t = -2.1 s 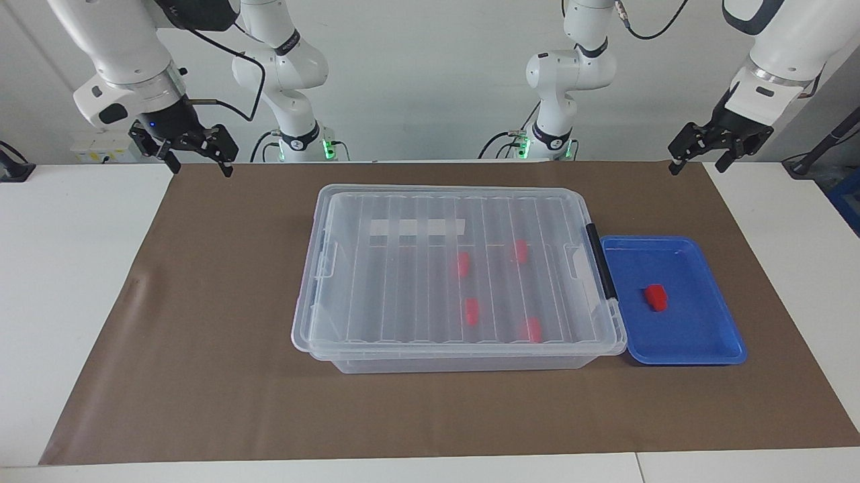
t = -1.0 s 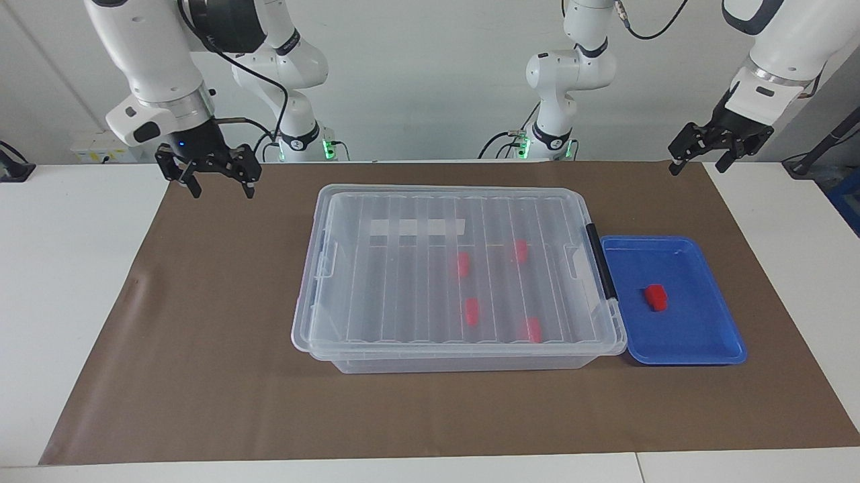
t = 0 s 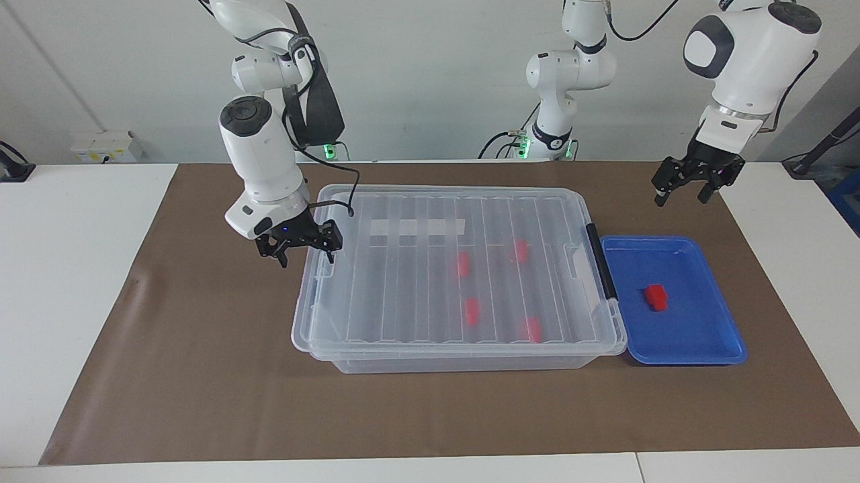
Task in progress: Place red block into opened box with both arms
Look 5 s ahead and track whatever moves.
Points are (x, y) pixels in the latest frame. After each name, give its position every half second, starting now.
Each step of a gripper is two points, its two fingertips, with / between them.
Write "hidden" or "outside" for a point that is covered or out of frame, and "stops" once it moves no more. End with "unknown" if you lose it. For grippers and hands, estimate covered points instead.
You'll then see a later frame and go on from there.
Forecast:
clear plastic lid: (454, 268) (454, 268) (439, 270) (408, 269) (386, 268) (374, 268) (362, 268) (351, 268) stops
red block: (656, 297) (656, 297) (656, 297) (656, 297) (656, 297) (656, 297) (655, 285) (644, 263) (605, 260) (585, 272) (568, 284)
robot's left gripper: (663, 203)/(703, 199) (655, 240)/(693, 235) (657, 276)/(692, 269) (649, 290)/(684, 284) (640, 301)/(674, 295) (649, 303)/(663, 301) (650, 293)/(662, 290) (634, 263)/(647, 259) (602, 263)/(614, 257) (571, 277)/(583, 272) (567, 285)/(579, 280)
robot's right gripper: (287, 264)/(330, 260) (273, 266)/(316, 264) (256, 268)/(300, 267) (228, 263)/(272, 266) (204, 253)/(248, 259) (193, 252)/(238, 259) (178, 250)/(224, 257) (170, 247)/(217, 256) (174, 224)/(221, 232) (172, 170)/(219, 177) (168, 160)/(215, 168)

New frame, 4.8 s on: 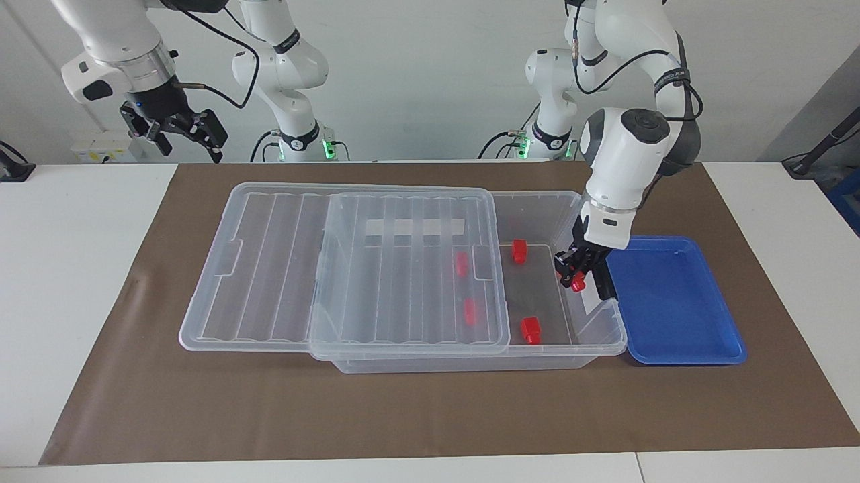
red block: (575, 280) (560, 289) (549, 302) (547, 307) (545, 307) (552, 305) stops
robot's left gripper: (567, 285)/(579, 279) (552, 289)/(564, 285) (541, 309)/(552, 304) (539, 313)/(551, 309) (532, 315)/(563, 303) (591, 277)/(632, 265) (614, 225)/(658, 215) (649, 186)/(692, 174) (628, 186)/(669, 178) (628, 190)/(669, 183) (628, 196)/(668, 190)

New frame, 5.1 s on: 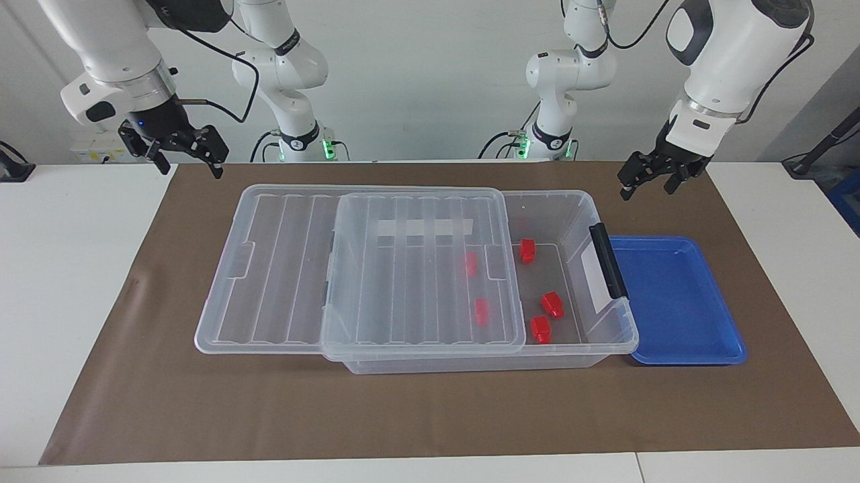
clear plastic lid: (365, 270) (365, 270) (365, 270) (365, 270) (400, 270) (434, 270) (454, 270) (457, 270) stops
robot's right gripper: (168, 171)/(218, 175) (166, 206)/(183, 206) (176, 257)/(176, 257) (215, 283)/(215, 283) (248, 283)/(248, 282) (283, 280)/(283, 280) (303, 276)/(303, 276) (305, 276)/(306, 276) stops

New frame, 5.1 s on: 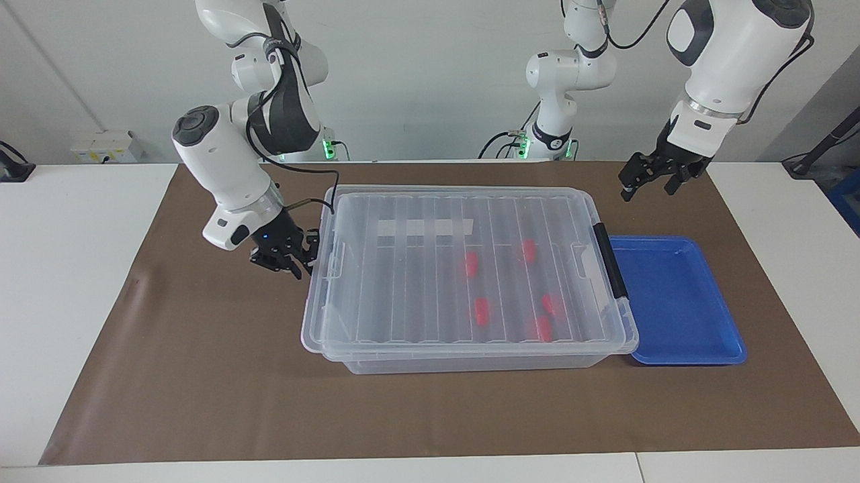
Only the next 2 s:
robot's right gripper: (301, 276)/(310, 273) (218, 252)/(263, 248) (192, 202)/(242, 204) (183, 173)/(232, 176) (182, 173)/(232, 176)

